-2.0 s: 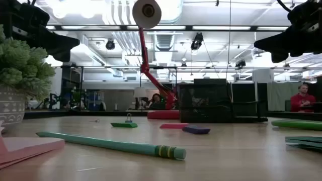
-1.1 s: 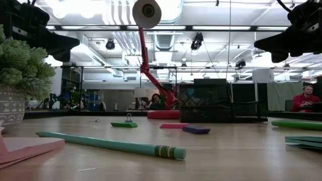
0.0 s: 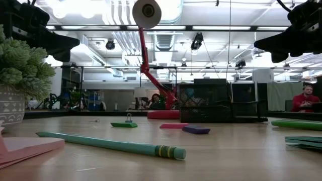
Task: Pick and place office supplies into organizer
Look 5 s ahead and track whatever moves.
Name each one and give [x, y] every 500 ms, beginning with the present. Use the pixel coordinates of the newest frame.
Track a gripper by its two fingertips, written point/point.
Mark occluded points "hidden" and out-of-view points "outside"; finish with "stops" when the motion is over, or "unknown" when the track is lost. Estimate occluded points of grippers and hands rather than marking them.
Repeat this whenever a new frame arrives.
robot's left gripper: [78, 49]/[78, 49] [78, 49]/[78, 49] [78, 49]/[78, 49] [78, 49]/[78, 49] [81, 46]/[81, 46] [87, 40]/[87, 40] [96, 35]/[94, 33] [100, 20]/[99, 17] [104, 21]/[102, 18] [106, 13]/[105, 9] [108, 15]/[107, 12]
robot's right gripper: [255, 45]/[255, 45] [255, 45]/[255, 45] [255, 45]/[255, 45] [254, 44]/[254, 44] [254, 30]/[254, 30] [252, 30]/[251, 32] [247, 32]/[244, 39] [241, 23]/[240, 31] [251, 35]/[253, 44] [272, 49]/[272, 58] [286, 93]/[284, 95]

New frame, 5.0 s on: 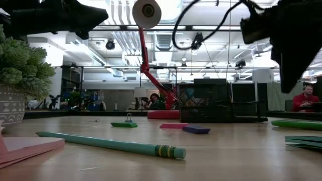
green-handled scissors: [314, 126] [314, 126] [314, 126] [314, 126] [314, 126] [314, 126] [314, 126] [314, 126] [317, 122] [303, 107] [279, 87]
robot's right gripper: [286, 93]/[284, 95] [279, 110]/[281, 109] [283, 122]/[284, 120] [283, 126]/[283, 124] [288, 132]/[287, 131] [289, 132]/[288, 131] [291, 132]/[290, 132] [291, 131]/[291, 131] [293, 126]/[293, 126] [269, 105]/[269, 105] [236, 76]/[236, 77]

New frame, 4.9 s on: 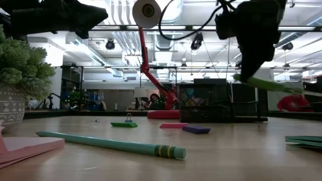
green-handled scissors: [282, 88] [266, 85] [249, 79] [241, 75] [234, 70] [228, 66] [224, 59] [223, 49] [220, 40] [213, 37] [206, 36]
robot's right gripper: [241, 80]/[241, 80] [227, 71]/[228, 71] [220, 64]/[221, 64] [216, 58]/[216, 58] [214, 54]/[214, 54] [211, 46]/[211, 46] [211, 42]/[211, 42] [209, 31]/[209, 31] [208, 22]/[209, 22] [201, 23]/[201, 23] [192, 21]/[193, 21]

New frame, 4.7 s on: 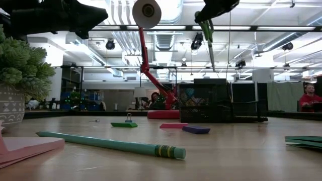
green-handled scissors: [209, 37] [205, 35] [201, 34] [205, 38] [206, 44] [206, 52] [199, 58] [190, 64] [188, 70] [187, 75] [187, 80]
robot's right gripper: [196, 21]/[196, 20] [191, 21]/[191, 21] [193, 15]/[193, 15] [202, 17]/[202, 17] [204, 27]/[204, 27] [204, 32]/[204, 32] [197, 39]/[197, 39] [187, 46]/[187, 46] [182, 55]/[182, 55] [182, 57]/[181, 57] [183, 63]/[182, 63]

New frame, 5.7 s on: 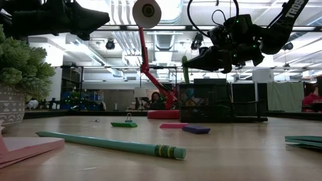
green-handled scissors: [187, 82] [184, 83] [181, 85] stops
robot's right gripper: [183, 66]/[183, 66] [183, 67]/[183, 67] [183, 67]/[183, 67] [185, 64]/[184, 65] [191, 56]/[191, 58] [196, 51]/[197, 55] [207, 66]/[209, 70] [218, 62]/[220, 68] [250, 61]/[253, 67] [297, 52]/[301, 57] outside

